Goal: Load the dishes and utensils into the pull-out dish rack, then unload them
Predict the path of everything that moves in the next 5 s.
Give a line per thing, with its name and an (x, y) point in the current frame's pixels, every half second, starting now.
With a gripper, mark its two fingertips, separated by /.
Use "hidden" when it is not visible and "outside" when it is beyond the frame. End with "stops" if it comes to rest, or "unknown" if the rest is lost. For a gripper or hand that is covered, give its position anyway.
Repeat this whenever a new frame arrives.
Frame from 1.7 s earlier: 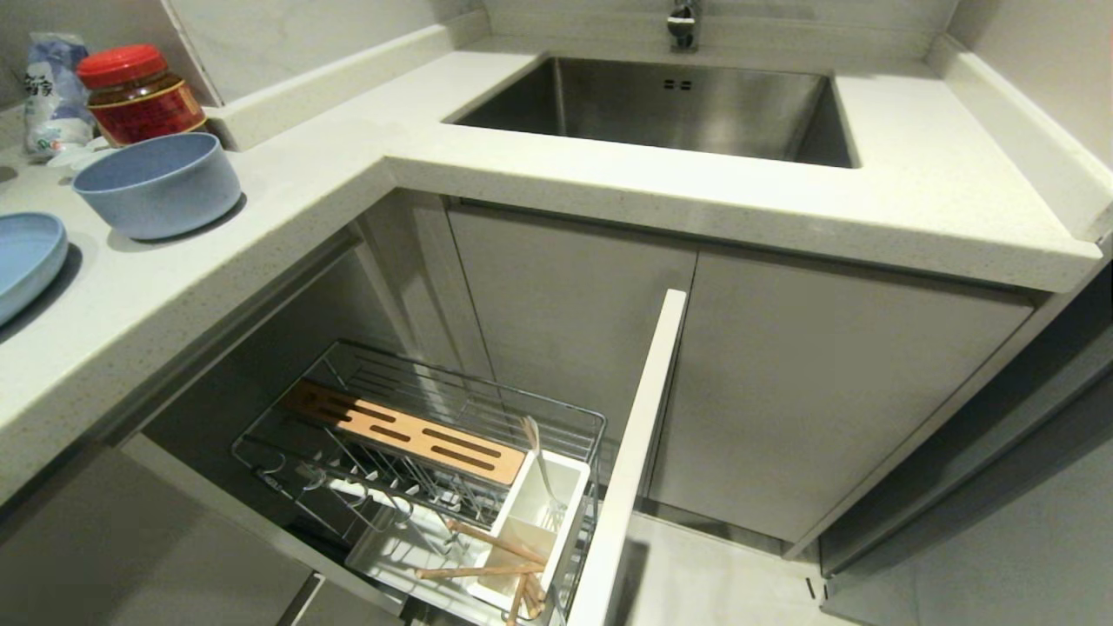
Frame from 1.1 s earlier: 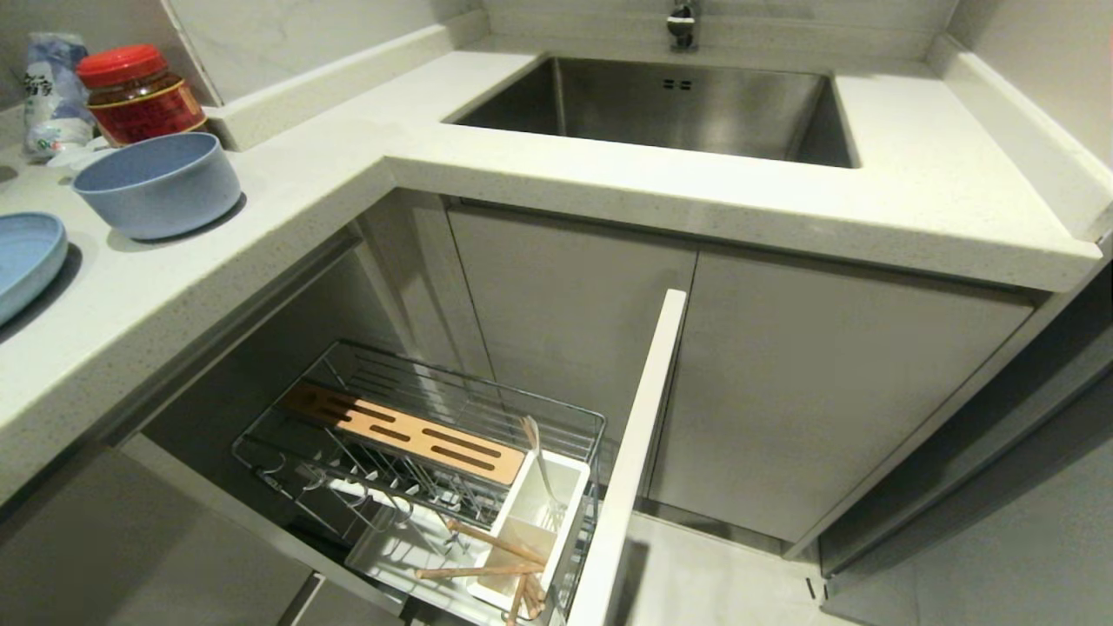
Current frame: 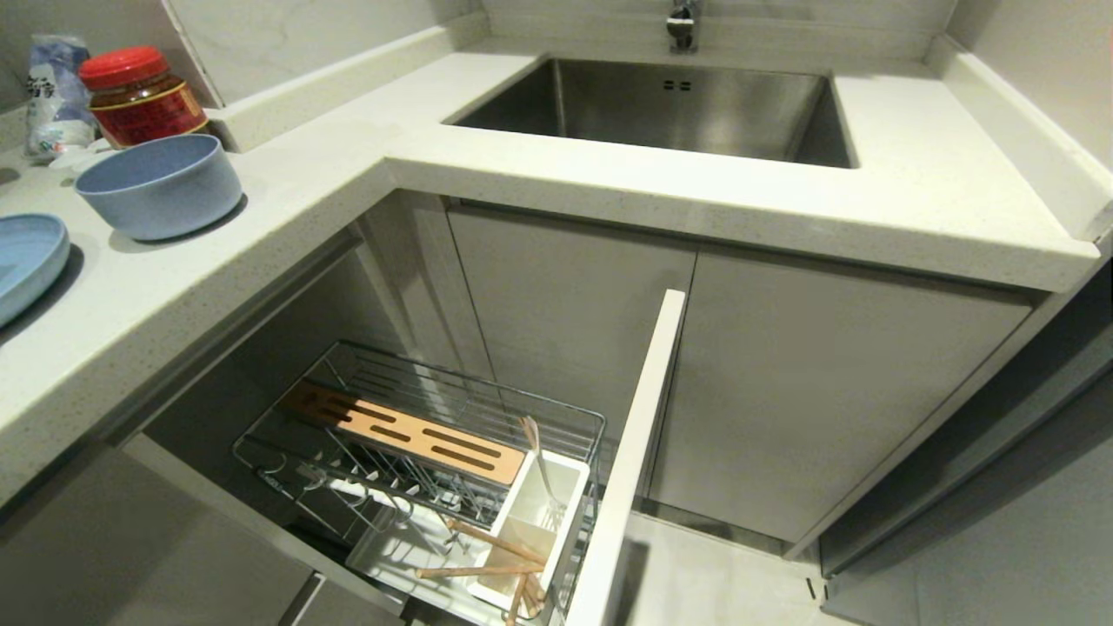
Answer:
metal spoon: hidden hidden hidden hidden (70, 111) (244, 252) (417, 393) (488, 461) (509, 490) (527, 508) (536, 511)
robot's left gripper: outside outside outside outside (54, 163)/(56, 162) (255, 343)/(256, 342) (398, 434)/(400, 433) (470, 489)/(473, 489) (493, 512)/(496, 512) (513, 527)/(515, 527) (532, 527)/(535, 526)

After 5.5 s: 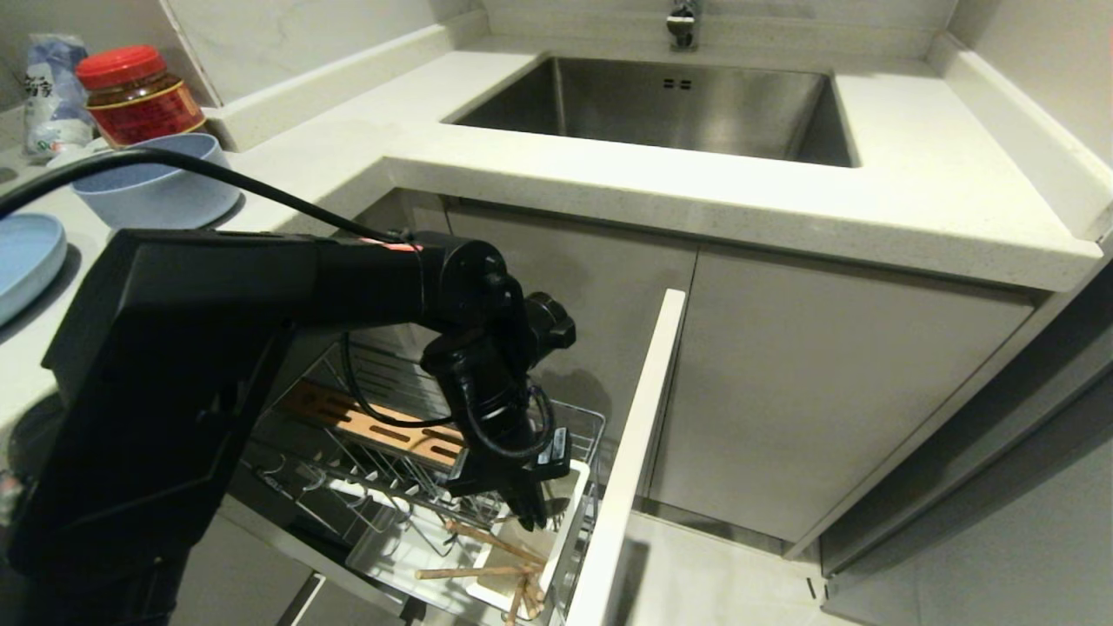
robot's left gripper: (536, 528)/(538, 528) (536, 526)/(538, 526) (536, 527)/(538, 527) (509, 528)/(565, 519) (492, 504)/(575, 487) (465, 435)/(512, 424) (353, 307)/(355, 307) (122, 134)/(125, 133) (46, 90)/(141, 85) (91, 137)/(212, 139) (115, 172)/(242, 179)

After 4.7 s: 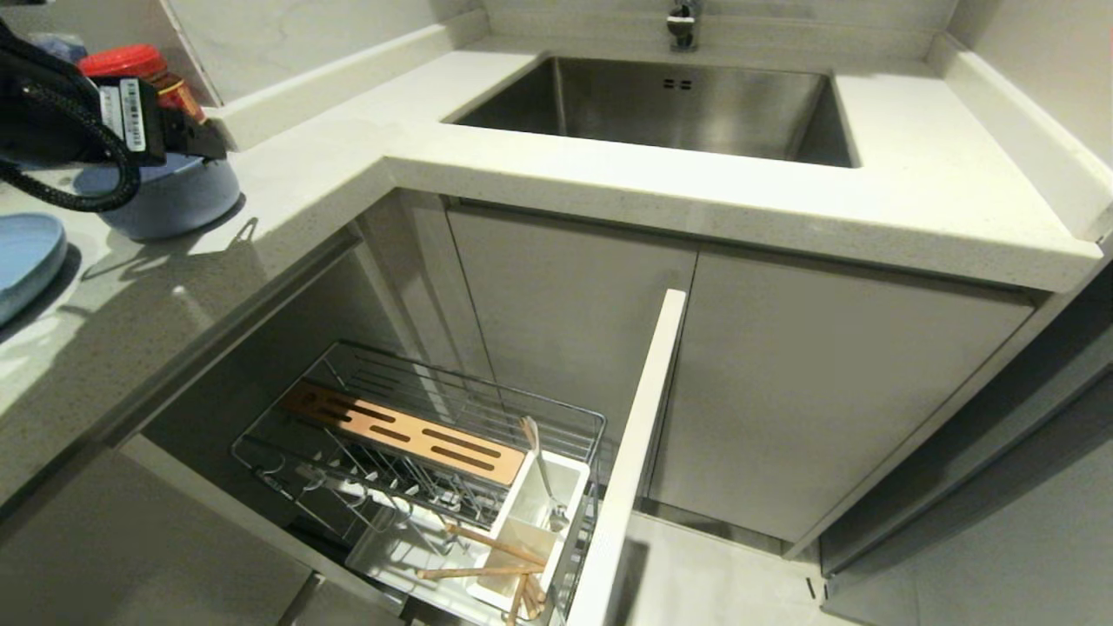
blue bowl: (158, 186) (158, 186) (153, 187) (147, 188) (143, 187) (140, 135) (164, 131) (244, 210) (334, 299) (403, 301) (442, 329)
robot's left gripper: (100, 156)/(227, 162) (130, 181)/(252, 183) (153, 172)/(263, 168) (172, 176)/(259, 173) (218, 168)/(222, 168) (206, 119)/(209, 119) (218, 38)/(220, 37) (278, 157)/(279, 153) (334, 232)/(334, 229) (392, 247)/(392, 244) (431, 284)/(432, 282)

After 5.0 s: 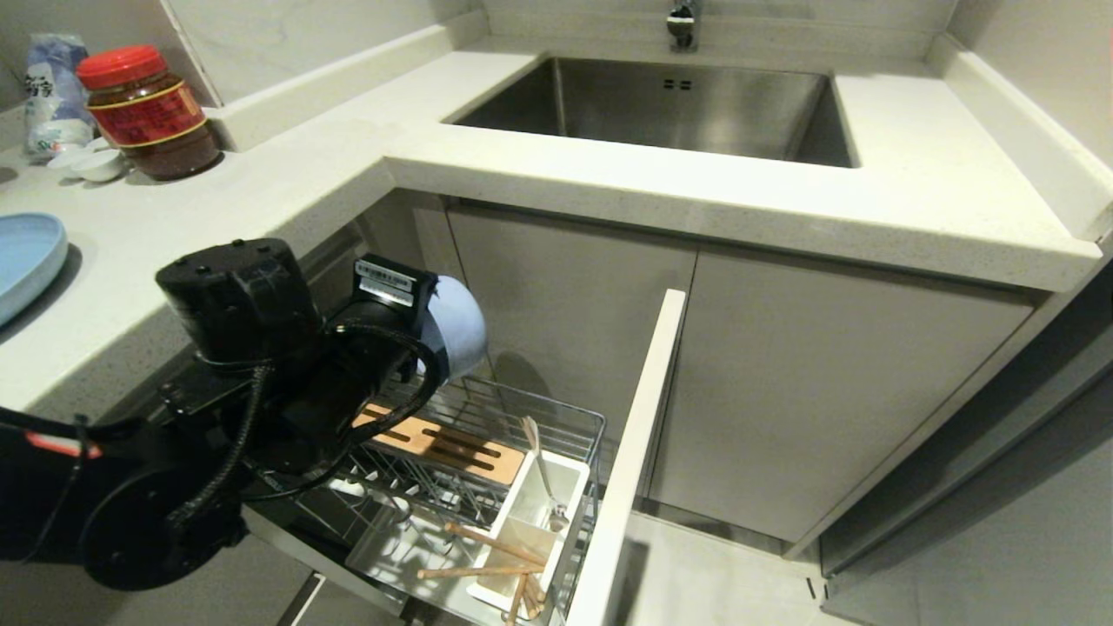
blue bowl: (442, 329) (457, 344) (472, 359) (482, 372) (482, 379) (483, 384) (480, 393) stops
robot's left gripper: (431, 284)/(432, 282) (451, 310)/(452, 308) (470, 334)/(470, 332) (477, 340)/(477, 338) (481, 350)/(481, 348) (482, 353)/(483, 352) (481, 368)/(485, 345) (475, 389)/(488, 337) (436, 431)/(460, 370) (413, 315)/(414, 314) (222, 128)/(224, 128)

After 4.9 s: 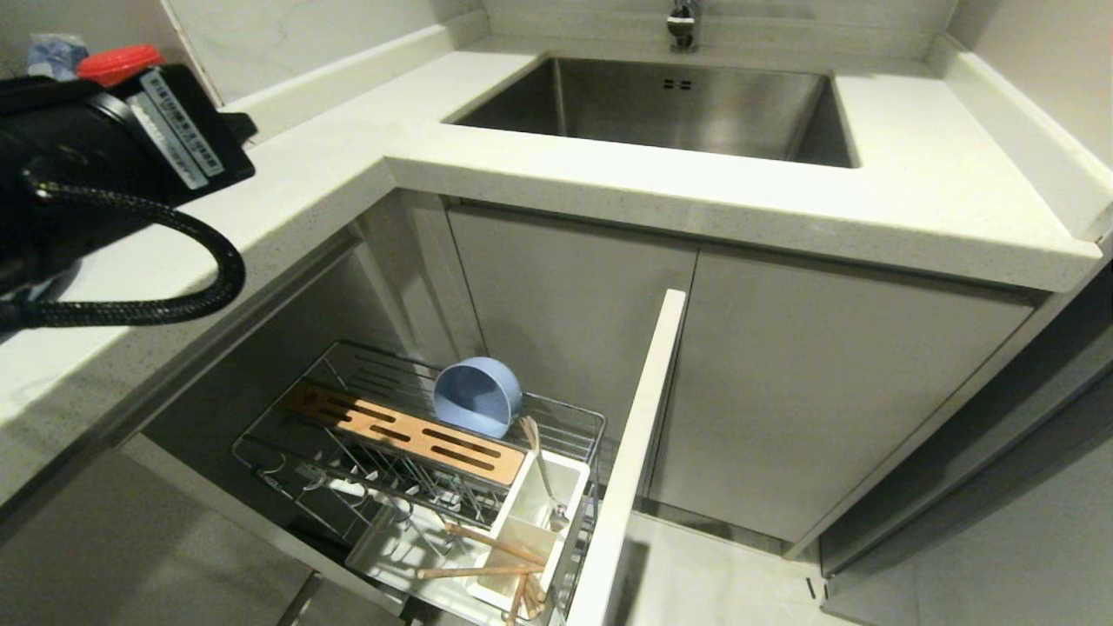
blue plate: (10, 270) (10, 270) (10, 270) (10, 270) (9, 270) (6, 271) (4, 271) hidden hidden hidden (150, 118)
robot's left gripper: (254, 135)/(256, 135) (62, 148)/(64, 148) outside/(59, 195) outside/(111, 225) outside/(126, 237) outside/(126, 242) (56, 250)/(67, 249) (36, 237)/(41, 237) outside outside/(4, 42) outside

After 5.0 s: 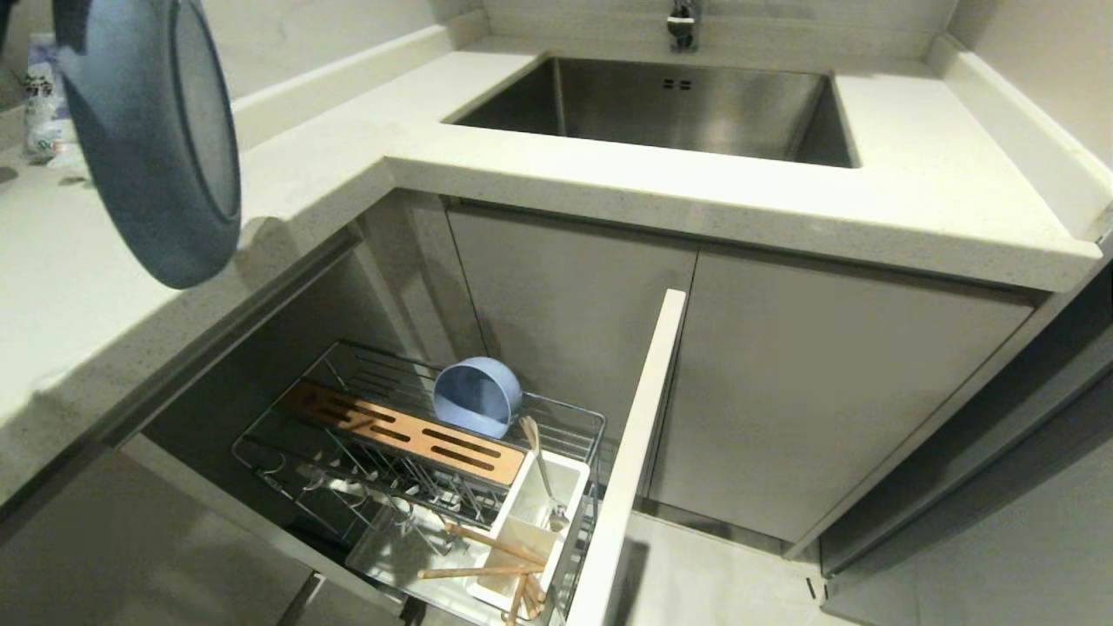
blue plate: (150, 118) (264, 253) (355, 361) (398, 396) (417, 410) (426, 432) (428, 444) (423, 456) (416, 465) (410, 470) (408, 472)
robot's left gripper: outside (251, 70)/(254, 66) (337, 264)/(339, 260) (351, 275)/(352, 272) (375, 319)/(376, 316) (384, 348)/(385, 345) (377, 358)/(378, 355) (365, 377)/(366, 374) (374, 400)/(375, 398) (378, 410)/(379, 408) (366, 434)/(387, 398)

